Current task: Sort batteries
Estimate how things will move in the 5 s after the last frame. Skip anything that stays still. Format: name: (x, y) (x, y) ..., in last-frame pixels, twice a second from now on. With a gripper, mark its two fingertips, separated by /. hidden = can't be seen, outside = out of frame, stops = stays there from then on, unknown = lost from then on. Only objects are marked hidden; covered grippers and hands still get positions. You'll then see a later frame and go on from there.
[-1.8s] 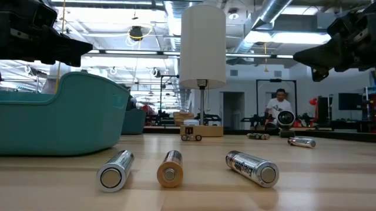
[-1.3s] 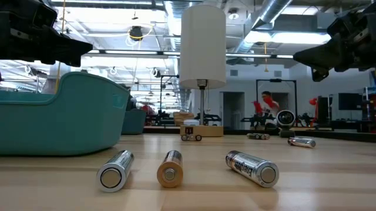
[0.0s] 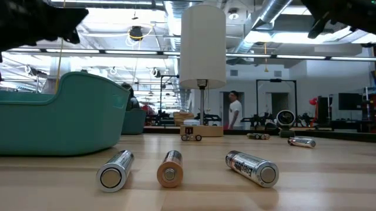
copper and black battery: (307, 141) (307, 141) (307, 141) (307, 141) (308, 141) (309, 141) (313, 141) (317, 142) (310, 137) (286, 117) (222, 77)
robot's left gripper: (86, 9)/(86, 8) outside outside (122, 10)/(121, 6) (130, 23)/(129, 19) (131, 31)/(131, 26) (131, 38)/(131, 33) (131, 38)/(131, 33) (131, 37)/(131, 33) (131, 38)/(131, 34) (130, 42)/(131, 37)
robot's right gripper: outside outside (246, 47)/(247, 50) (271, 95)/(275, 99) (294, 109)/(303, 114) (302, 134)/(316, 137) (300, 144)/(316, 147) (307, 148)/(314, 148) (304, 142)/(308, 142) (272, 117)/(275, 118) (214, 73)/(216, 75)

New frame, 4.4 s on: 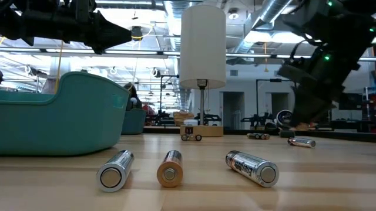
copper and black battery: (300, 126) (231, 81) (188, 61) (145, 40) (123, 22) (133, 33) (136, 49) (133, 65) (129, 81) (130, 90) (132, 94)
robot's left gripper: (131, 37)/(131, 33) (130, 40)/(131, 36) (129, 46)/(131, 41) (122, 44)/(124, 39) (122, 46)/(123, 42) (122, 33)/(123, 28) outside outside stops
robot's right gripper: (287, 124)/(290, 125) (223, 78)/(225, 81) (174, 54)/(176, 56) (131, 35)/(133, 38) (115, 15)/(118, 19) (127, 29)/(129, 32) (126, 41)/(128, 43) (104, 60)/(107, 61) (119, 76)/(122, 77) (130, 85)/(132, 86) (133, 95)/(135, 96)

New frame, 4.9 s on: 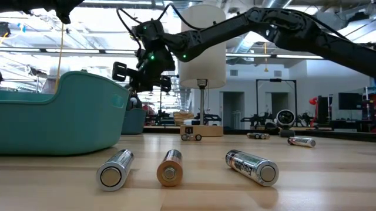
robot's left gripper: outside outside outside outside (95, 7)/(92, 0) (96, 15)/(94, 8) (96, 16)/(94, 10) (96, 17)/(94, 11) (96, 18)/(94, 12) (100, 26)/(99, 20) (117, 61)/(118, 60)
robot's right gripper: (132, 92)/(135, 92) (133, 103)/(136, 103) (131, 101)/(139, 103) (116, 78)/(127, 80) (107, 68)/(118, 66) (96, 42)/(105, 42) (81, 25)/(88, 28) (85, 44)/(86, 44) (97, 28)/(98, 28) (171, 34)/(171, 35) (222, 30)/(223, 31)

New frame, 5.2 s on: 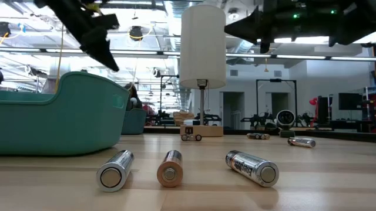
robot's left gripper: (115, 72)/(115, 73) (81, 100)/(79, 101) (77, 114)/(73, 115) (68, 126)/(63, 127) (68, 127)/(64, 127) (68, 127)/(63, 127) (68, 127)/(64, 127) (71, 127)/(67, 128) (69, 136)/(65, 137) stops
robot's right gripper: (224, 30)/(224, 31) (224, 35)/(224, 36) (224, 41)/(224, 42) stops

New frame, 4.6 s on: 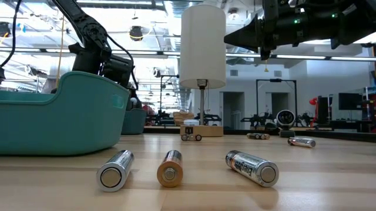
silver battery: hidden hidden hidden hidden hidden hidden (57, 38) (54, 75) hidden hidden hidden
robot's left gripper: (68, 136)/(66, 137) (68, 136)/(67, 137) (76, 133)/(74, 133) (78, 128)/(76, 128) (106, 92)/(105, 91) (97, 56)/(93, 53) (69, 22)/(61, 17) (65, 66)/(50, 56) (82, 77)/(65, 68) (130, 52)/(124, 48) (129, 42)/(125, 38)
robot's right gripper: (224, 40)/(224, 41) (224, 40)/(224, 41) (224, 40)/(224, 41) (224, 40)/(224, 41) (224, 40)/(224, 41) (224, 40)/(224, 41) (224, 40)/(224, 41) (224, 36)/(225, 40) (224, 50)/(226, 57) (234, 69)/(238, 74) (278, 91)/(283, 94)

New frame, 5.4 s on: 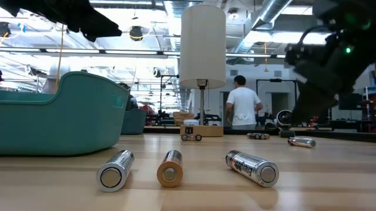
silver battery: (301, 142) (305, 142) (304, 142) (291, 135) (247, 87) (192, 54) (136, 28) hidden hidden hidden hidden
robot's left gripper: (121, 32)/(118, 28) (118, 35)/(114, 30) (118, 35)/(114, 30) (118, 35)/(114, 30) (117, 35)/(114, 31) (118, 35)/(114, 30) (117, 35)/(114, 30) (116, 38)/(113, 33) (114, 46)/(112, 42) (100, 75)/(99, 73) (84, 97)/(83, 97)
robot's right gripper: (291, 126)/(297, 125) (299, 150)/(306, 147) (301, 152)/(303, 151) (286, 141)/(287, 141) (242, 86)/(243, 87) (188, 38)/(189, 40) (124, 18)/(125, 21) outside/(81, 17) outside outside/(146, 10) (193, 39)/(193, 46)

